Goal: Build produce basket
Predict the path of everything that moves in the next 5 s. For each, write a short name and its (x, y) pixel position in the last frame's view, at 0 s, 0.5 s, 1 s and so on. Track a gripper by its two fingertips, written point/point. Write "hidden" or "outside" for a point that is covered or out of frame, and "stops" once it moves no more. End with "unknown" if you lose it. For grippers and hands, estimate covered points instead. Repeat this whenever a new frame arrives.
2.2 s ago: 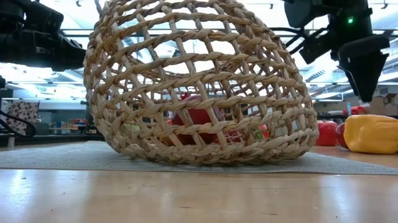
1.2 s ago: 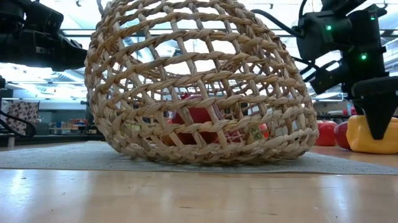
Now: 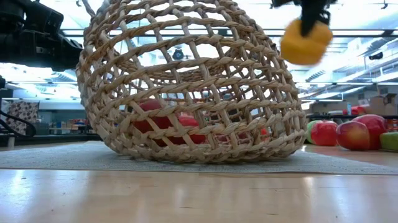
yellow bell pepper: (305, 42) (248, 1) hidden hidden hidden hidden hidden (159, 22) (160, 71) (163, 87) (160, 89)
robot's right gripper: (305, 39)/(306, 53) outside outside outside outside outside outside (147, 14)/(169, 37) (151, 69)/(173, 86) (157, 82)/(174, 96) (155, 80)/(174, 96)

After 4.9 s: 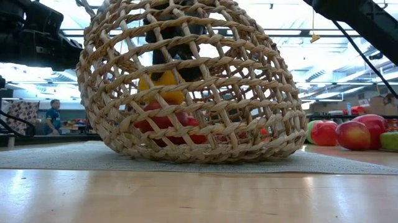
yellow bell pepper: (162, 87) (152, 94) (142, 101) (138, 104) (138, 104) (137, 104) stops
robot's right gripper: (155, 82)/(174, 97) (154, 45)/(173, 65) (197, 1)/(212, 17) (239, 10)/(252, 18) (301, 54)/(311, 52) (333, 95)/(342, 86) (340, 106)/(348, 96) (322, 108)/(331, 102) (316, 104)/(330, 102) (314, 109)/(336, 107) (336, 124)/(356, 114)

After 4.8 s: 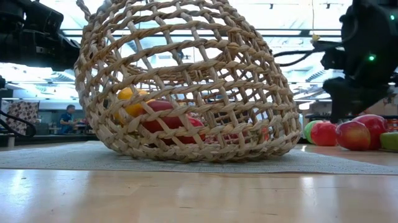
red-yellow apple: (353, 136) (353, 136) (352, 134) (338, 105) (305, 51) hidden hidden hidden (189, 8) hidden (183, 2)
robot's right gripper: (333, 122)/(354, 113) (343, 136)/(361, 125) (347, 138)/(363, 128) (334, 109)/(348, 101) (302, 50)/(314, 51) outside outside outside/(210, 16) outside/(190, 5) outside (192, 0)/outside

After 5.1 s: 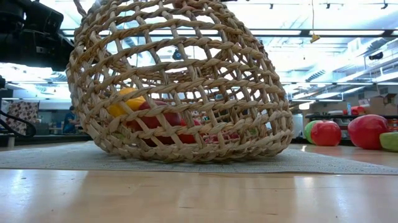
red-yellow apple: (183, 2) (185, 2) (186, 2) (170, 3) (160, 3) hidden hidden (153, 3) (154, 14) (152, 31) (150, 46)
robot's right gripper: (193, 5)/outside (195, 4)/outside outside/(191, 4) (166, 0)/(178, 25) outside outside outside outside/(155, 11) outside/(154, 15) (145, 19)/(157, 46) (154, 43)/(164, 64)

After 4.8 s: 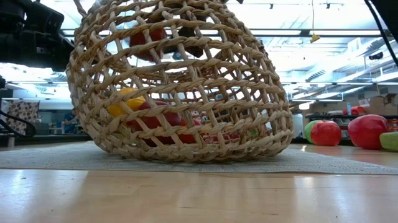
woven basket: (178, 81) (179, 81) (183, 81) (197, 83) stops
red-yellow apple: (148, 44) (153, 48) (157, 49) (159, 56) (162, 81) (166, 87) (178, 96) stops
large dark red fruit: (155, 123) (157, 123) (160, 123) (167, 122) (170, 121) (170, 121) (173, 120) stops
bright red fruit: (183, 131) (185, 131) (187, 131) (194, 130) (198, 130) stops
robot's right gripper: (147, 29)/(156, 55) (157, 56)/(166, 68) (160, 51)/(160, 58) (168, 44)/(162, 59) (169, 86)/(166, 92) (166, 75)/(167, 84) (162, 29)/(172, 36) outside/(216, 0) (241, 13)/(252, 16) (238, 40)/(250, 40) (240, 52)/(253, 52)

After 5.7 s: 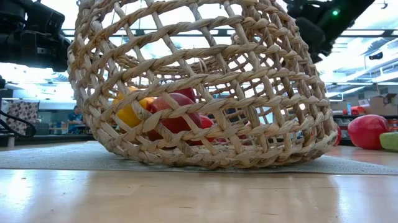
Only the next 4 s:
small red-orange produce: (265, 132) (265, 132) (265, 132) (265, 132) (265, 132) (265, 132) (266, 121) (270, 95) (273, 68)
robot's right gripper: (278, 74)/(287, 74) (293, 93)/(310, 89) (276, 96)/(292, 96) (258, 97)/(274, 101) (246, 109)/(263, 111) (240, 127)/(257, 125) (249, 135)/(265, 132) (256, 135)/(269, 132) (255, 73)/(269, 77)

